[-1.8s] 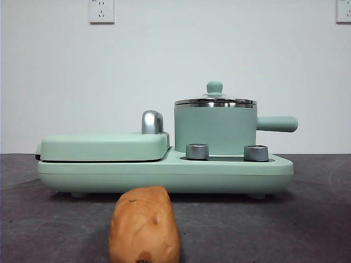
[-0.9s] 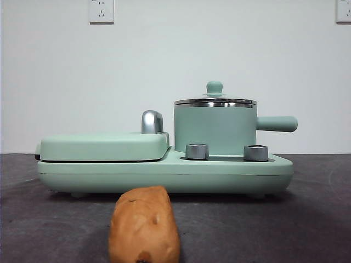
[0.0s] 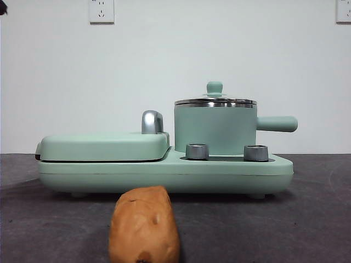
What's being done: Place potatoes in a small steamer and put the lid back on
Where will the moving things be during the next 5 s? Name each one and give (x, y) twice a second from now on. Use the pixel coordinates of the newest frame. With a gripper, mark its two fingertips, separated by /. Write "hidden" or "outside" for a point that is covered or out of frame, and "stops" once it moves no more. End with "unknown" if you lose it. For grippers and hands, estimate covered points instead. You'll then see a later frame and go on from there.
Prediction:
glass lid with green knob: (215, 97) (215, 97) (215, 97) (215, 97) (215, 97) (215, 97) (215, 97) (215, 93) (197, 83) (147, 79) (117, 82)
left gripper: (4, 14)/(7, 7) (35, 24)/(40, 17) (45, 43)/(55, 4) (102, 50)/(126, 8) (162, 60)/(194, 32) (193, 82)/(226, 70) (205, 93)/(229, 87) (207, 85)/(223, 83) (190, 73)/(205, 71) (142, 69)/(157, 68) (112, 73)/(126, 72)

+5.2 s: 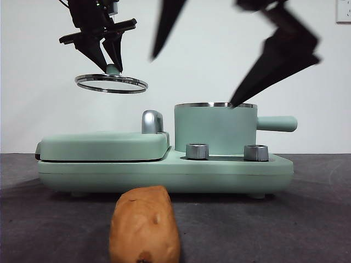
glass lid with green knob: (112, 82) (102, 82) (102, 82) (101, 82) (101, 82) (103, 82) (109, 82) (111, 83) (124, 82) (162, 77) (202, 67)
orange-brown potato: (144, 228) (144, 228) (146, 225) (191, 143) (207, 71) (212, 96) (219, 108) hidden hidden hidden hidden
left gripper: (107, 73)/(121, 72) (97, 73)/(111, 72) (97, 73)/(112, 72) (97, 73)/(111, 73) (97, 73)/(111, 73) (98, 73)/(113, 73) (104, 73)/(119, 72) (105, 74)/(121, 73) (119, 72)/(134, 71) (156, 67)/(171, 65) (194, 57)/(211, 55)
right gripper: (153, 59)/(231, 106) (83, 196)/(190, 192) (105, 248)/(179, 239) (169, 156)/(206, 145) (193, 77)/(221, 73) (200, 102)/(224, 99) (207, 111)/(231, 109) (195, 58)/(229, 64) outside outside outside

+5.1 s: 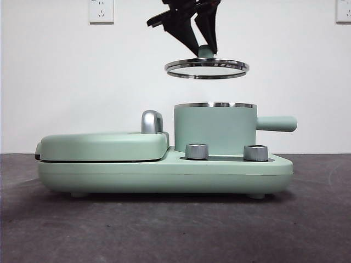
glass lid with green knob: (207, 65) (212, 86) (214, 92) (215, 96) stops
left gripper: (199, 56)/(216, 54) (205, 77)/(222, 75) (207, 85)/(223, 83) (208, 90)/(225, 88) (208, 91)/(225, 89) (204, 89)/(224, 86) (176, 62)/(209, 57) (127, 4)/(159, 0) outside outside outside

